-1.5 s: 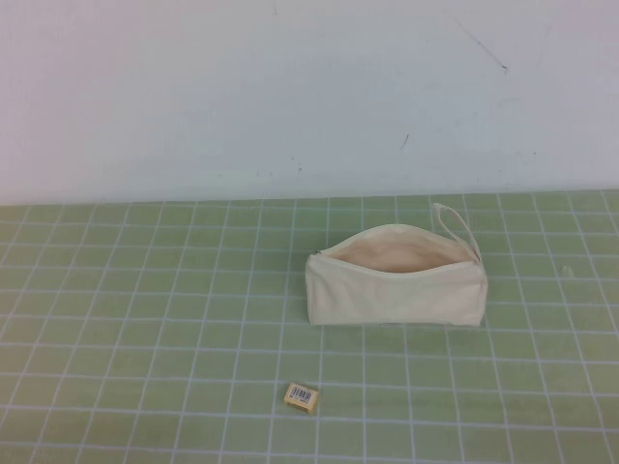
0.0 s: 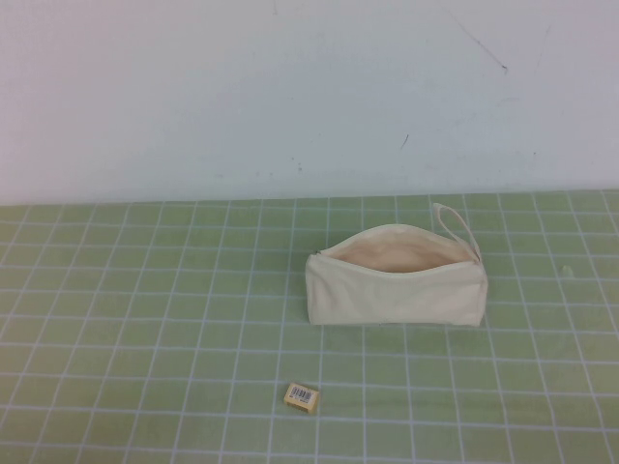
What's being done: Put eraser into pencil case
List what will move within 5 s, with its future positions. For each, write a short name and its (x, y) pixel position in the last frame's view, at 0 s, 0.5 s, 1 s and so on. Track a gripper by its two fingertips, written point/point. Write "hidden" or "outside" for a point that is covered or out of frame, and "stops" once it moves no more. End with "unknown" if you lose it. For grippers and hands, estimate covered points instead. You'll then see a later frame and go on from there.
robot's left gripper: outside (41, 436)/(41, 436) (128, 399)/(128, 399) (253, 395)/(253, 395) (270, 371)/(305, 402) (280, 379)/(314, 405) (284, 390)/(306, 406) (315, 262)/(340, 277) (356, 236)/(380, 248) (362, 234)/(391, 249) (328, 165)/(328, 165)

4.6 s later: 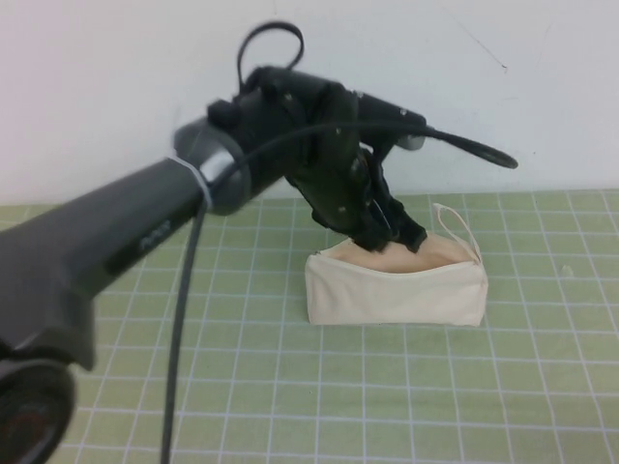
robot's left gripper: (361, 230)/(381, 241) (318, 168)/(318, 168) (184, 252)/(184, 252) (59, 330)/(59, 330) outside outside outside stops

